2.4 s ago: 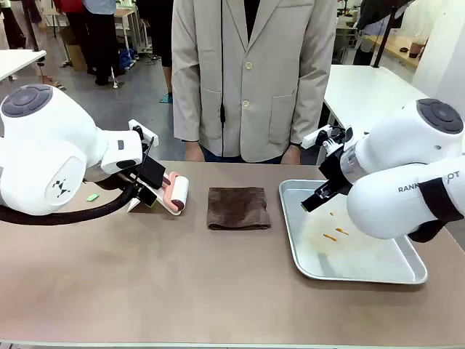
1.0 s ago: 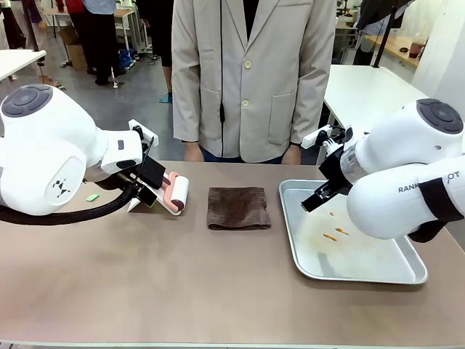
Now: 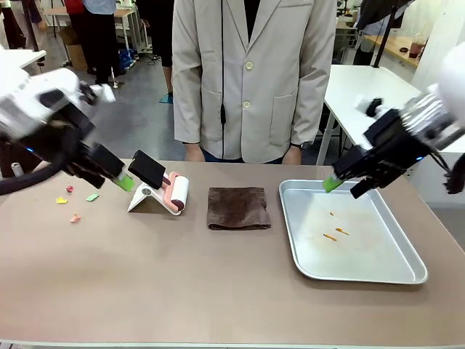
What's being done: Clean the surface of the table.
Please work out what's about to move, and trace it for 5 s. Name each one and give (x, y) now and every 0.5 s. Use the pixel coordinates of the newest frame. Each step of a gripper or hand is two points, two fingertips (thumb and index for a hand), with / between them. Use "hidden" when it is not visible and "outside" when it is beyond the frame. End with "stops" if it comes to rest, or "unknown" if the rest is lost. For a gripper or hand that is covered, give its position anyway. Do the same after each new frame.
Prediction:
robot's left gripper: (131, 191)/(105, 187) (44, 147)/(40, 168) outside/(2, 197) outside outside outside/(5, 174) (78, 130)/(76, 154) (115, 126)/(99, 146) (121, 139)/(100, 157) (122, 147)/(102, 166) (127, 149)/(107, 167)
robot's right gripper: (351, 195)/(325, 189) (395, 166)/(391, 136) (438, 183)/(446, 147) (446, 191)/(454, 155) (446, 191)/(454, 154) (424, 173)/(420, 141) (366, 154)/(346, 131) (314, 173)/(285, 162) (285, 184)/(254, 175) (271, 199)/(241, 193) (272, 204)/(242, 198)

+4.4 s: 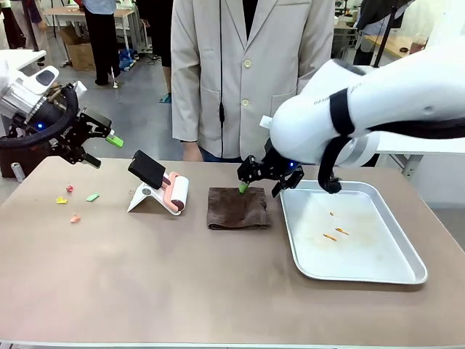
robot's left gripper: (122, 147)/(102, 165) (127, 149)/(107, 167) (125, 149)/(105, 167) (128, 149)/(108, 166) (145, 154)/(124, 172) (160, 159)/(139, 177) (161, 159)/(139, 177) (159, 160)/(137, 178) (155, 159)/(134, 177) stops
robot's right gripper: (272, 195)/(241, 189) (273, 206)/(243, 200) (273, 207)/(243, 201) (276, 205)/(246, 198) (269, 202)/(240, 195) (269, 204)/(239, 200) (269, 204)/(239, 200) (270, 205)/(239, 202) (271, 204)/(240, 201) (273, 206)/(242, 204) (272, 207)/(242, 205)

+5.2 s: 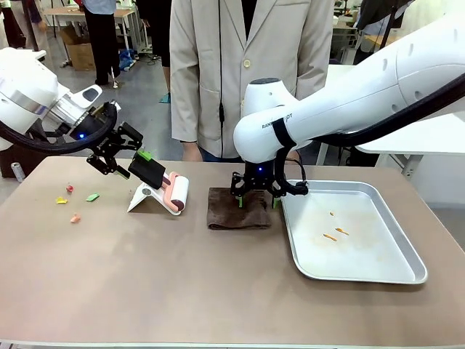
pink lint roller with black handle: (161, 181) (160, 181) (158, 180) (156, 176) (151, 165) (147, 154) (103, 132) (55, 147) (55, 180) (54, 173) (62, 170)
brown folded cloth: (238, 209) (240, 208) (240, 208) (240, 207) (238, 204) (235, 201) (235, 196) (278, 191) (349, 191) (392, 192) (392, 193)
robot's left gripper: (147, 169)/(141, 174) (141, 170)/(140, 171) (143, 166)/(138, 170) (140, 164)/(135, 168) (137, 154)/(134, 159) (123, 143)/(122, 149) (75, 122)/(77, 131) (25, 131)/(28, 140) (14, 163)/(18, 171) (13, 161)/(18, 170) (26, 158)/(29, 167)
robot's right gripper: (264, 210)/(248, 208) (255, 207)/(252, 207) (254, 206)/(251, 206) (254, 207)/(251, 206) (254, 207)/(251, 206) (250, 194)/(247, 193) (236, 184)/(234, 182) (278, 175)/(277, 172) (355, 173)/(357, 170) (401, 173)/(402, 169) (402, 174)/(403, 170)

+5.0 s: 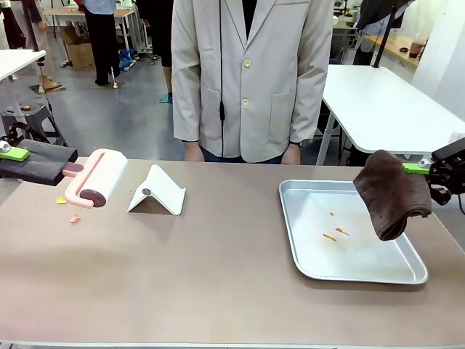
pink lint roller with black handle: (62, 170) (62, 170) (62, 170) (62, 170) (62, 170) (61, 171) (49, 168) (20, 157) (1, 151) hidden hidden
hand on the left: (203, 167)/(198, 174) (203, 167)/(197, 174) (205, 154)/(200, 160) (177, 137)/(162, 143) (132, 142)/(100, 149) (132, 143)/(100, 150) (132, 143)/(101, 151) stops
robot's left gripper: (26, 158)/(29, 167) (25, 158)/(29, 167) (25, 158)/(29, 167) (25, 158)/(28, 167) (25, 159)/(28, 167) (25, 160)/(28, 168) (25, 160)/(28, 169) outside outside outside outside

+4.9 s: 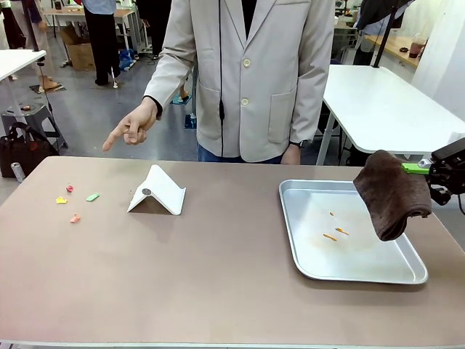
pink lint roller with black handle: hidden hidden (0, 198) (4, 195) (11, 196) (19, 200) (27, 199) (38, 197) (53, 193) (67, 189) (79, 185)
yellow paper scrap: (62, 200) (62, 200) (62, 200) (62, 200) (62, 200) (62, 200) (62, 200) hidden hidden hidden (103, 179)
hand on the left: (134, 142)/(104, 150) (135, 142)/(105, 150) (134, 142)/(105, 150) (134, 142)/(105, 151) (133, 144)/(105, 151) (133, 145)/(104, 154) (142, 147)/(119, 155) (178, 149)/(173, 155) (179, 157)/(174, 164) (181, 165)/(176, 173) (186, 168)/(180, 176)
hand on the right: (282, 170)/(286, 178) (282, 170)/(287, 178) (283, 170)/(287, 178) (282, 170)/(286, 178) (281, 170)/(286, 178) (279, 170)/(284, 178) (276, 170)/(281, 178) (269, 170)/(273, 178) stops
robot's left gripper: outside outside outside outside outside outside outside (6, 186)/(1, 193) (31, 184)/(26, 191) (46, 180)/(41, 186) (58, 176)/(53, 182)

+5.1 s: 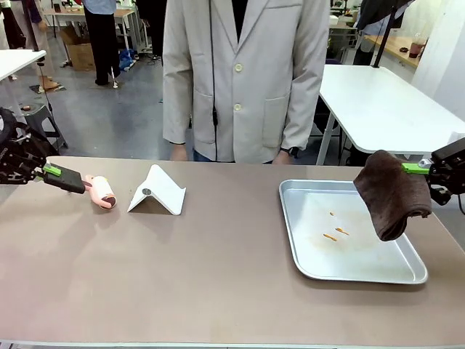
pink lint roller with black handle: (80, 185) (58, 155) (22, 158) (0, 177) (1, 177) (5, 174) (10, 170) (20, 169) (28, 172) (36, 171) (44, 170)
yellow paper scrap: (105, 179) (93, 147) (60, 148) (17, 163) (19, 163) (35, 166) (48, 168) (56, 167) (63, 171) (65, 172) hidden
hand on the left: (187, 167)/(181, 175) (214, 168)/(208, 176) (213, 169)/(207, 177) (207, 169)/(202, 177) stops
hand on the right: (272, 170)/(275, 178) (296, 173)/(299, 181) (295, 174)/(298, 182) (288, 173)/(291, 181) stops
robot's left gripper: (59, 175)/(54, 181) (40, 148)/(37, 155) outside outside outside outside outside outside outside (8, 159)/(4, 165) (29, 157)/(25, 162)

